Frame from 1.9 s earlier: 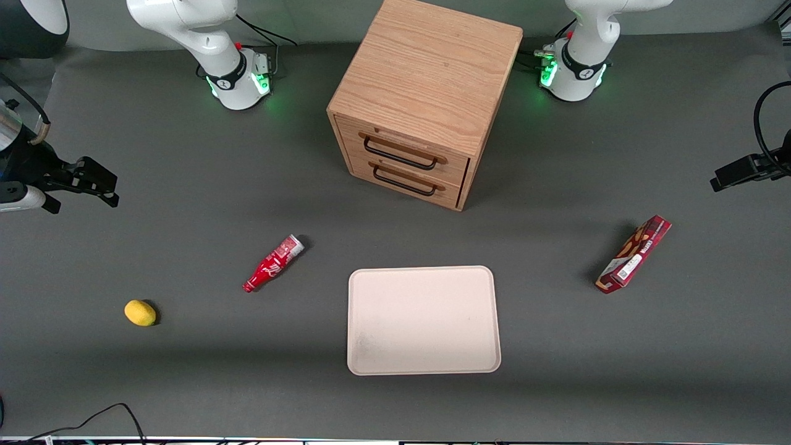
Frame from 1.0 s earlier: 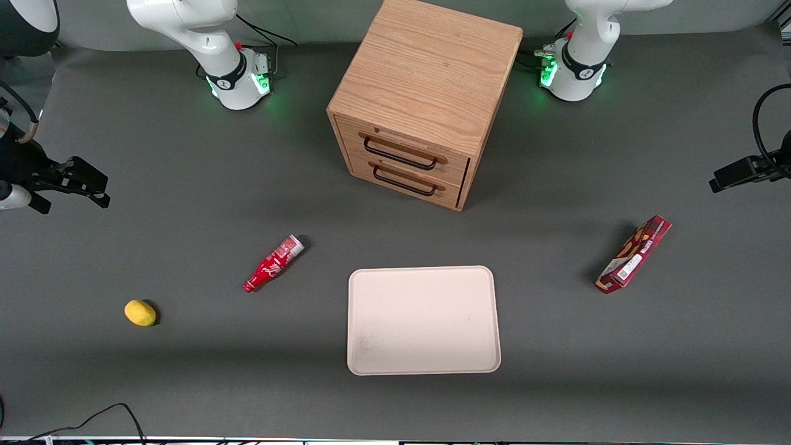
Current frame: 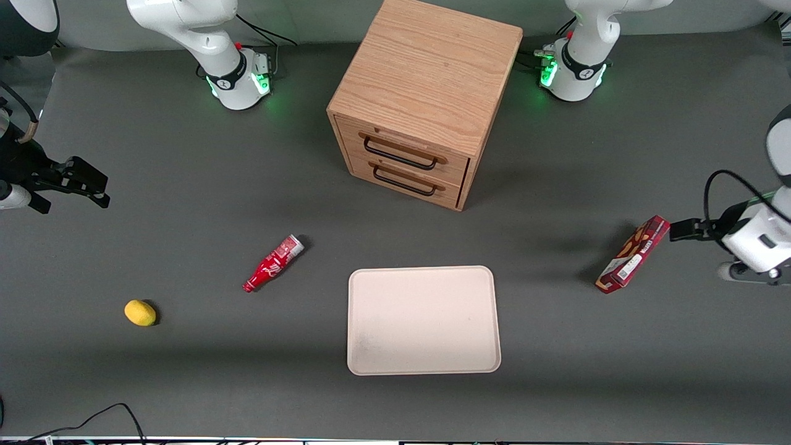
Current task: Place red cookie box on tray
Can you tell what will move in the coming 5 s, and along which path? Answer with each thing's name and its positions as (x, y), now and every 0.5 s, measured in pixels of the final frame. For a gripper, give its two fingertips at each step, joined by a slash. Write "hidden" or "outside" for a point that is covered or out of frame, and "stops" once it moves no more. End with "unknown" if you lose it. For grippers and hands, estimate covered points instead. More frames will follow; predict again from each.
red cookie box: (633, 255) (633, 255) (633, 255) (633, 255) (633, 255) (632, 255) (633, 256) (662, 247) (681, 235) (647, 224) (554, 239)
gripper: (674, 236)/(721, 238) (649, 247)/(691, 254) (632, 249)/(672, 260) (629, 253)/(665, 266) (621, 252)/(656, 265) (625, 255)/(648, 263) (633, 259)/(637, 261) (654, 254)/(658, 256) (697, 239)/(701, 240) (655, 230)/(659, 231) (551, 241)/(555, 241)

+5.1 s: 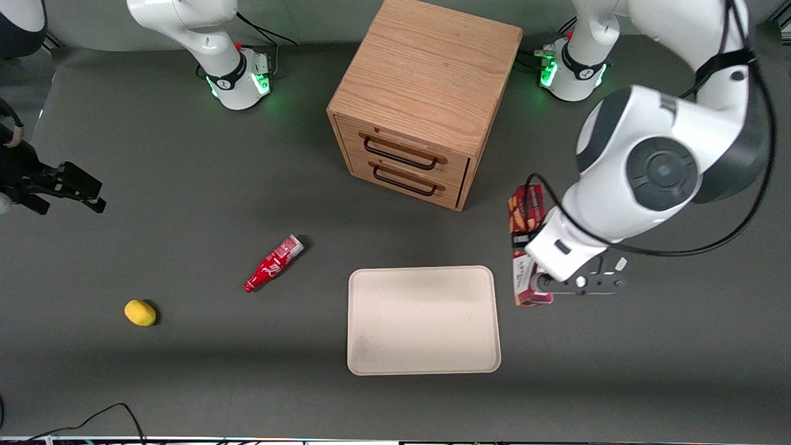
red cookie box: (530, 245) (489, 281) (483, 296) (476, 311) (476, 317) stops
gripper: (533, 251)/(537, 251) (489, 288)/(493, 288) (474, 306)/(477, 306) (475, 319)/(478, 319) (475, 323)/(478, 323) (467, 325)/(490, 323) (463, 327)/(499, 324) (496, 317)/(536, 313) (575, 287)/(621, 284) (683, 228)/(734, 223) (739, 180)/outside

